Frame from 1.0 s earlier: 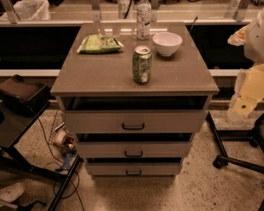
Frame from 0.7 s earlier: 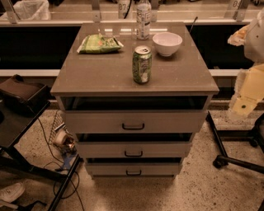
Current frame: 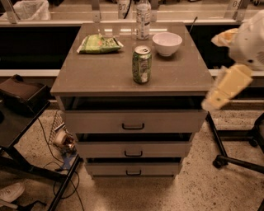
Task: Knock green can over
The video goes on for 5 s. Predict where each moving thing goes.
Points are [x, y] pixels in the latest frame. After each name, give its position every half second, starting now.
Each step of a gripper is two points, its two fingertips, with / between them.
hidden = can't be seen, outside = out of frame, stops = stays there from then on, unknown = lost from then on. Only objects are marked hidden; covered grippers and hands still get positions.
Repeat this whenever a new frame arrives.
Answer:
green can: [142, 65] [142, 65] [142, 65] [142, 65] [142, 65] [142, 65] [142, 65] [141, 66] [139, 65] [137, 55] [131, 42]
robot gripper: [205, 107]/[213, 40] [171, 77]/[192, 25] [156, 68]/[181, 24] [150, 70]/[175, 29] [141, 71]/[166, 36] [135, 74]/[158, 43] [129, 74]/[146, 52] [131, 74]/[140, 60] [131, 73]/[137, 62] [130, 65]/[134, 53] [127, 54]/[130, 42]

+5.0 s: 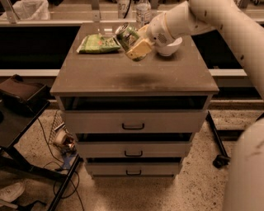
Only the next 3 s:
green can: [131, 42] [135, 46] [139, 56] [142, 69] [144, 72] [145, 70] [146, 68]
robot gripper: [127, 54]/[130, 42] [133, 59]/[135, 46] [139, 69]/[139, 55] [144, 81]/[143, 66] [146, 87]/[146, 66] [146, 92]/[147, 61] [147, 96]/[148, 56]

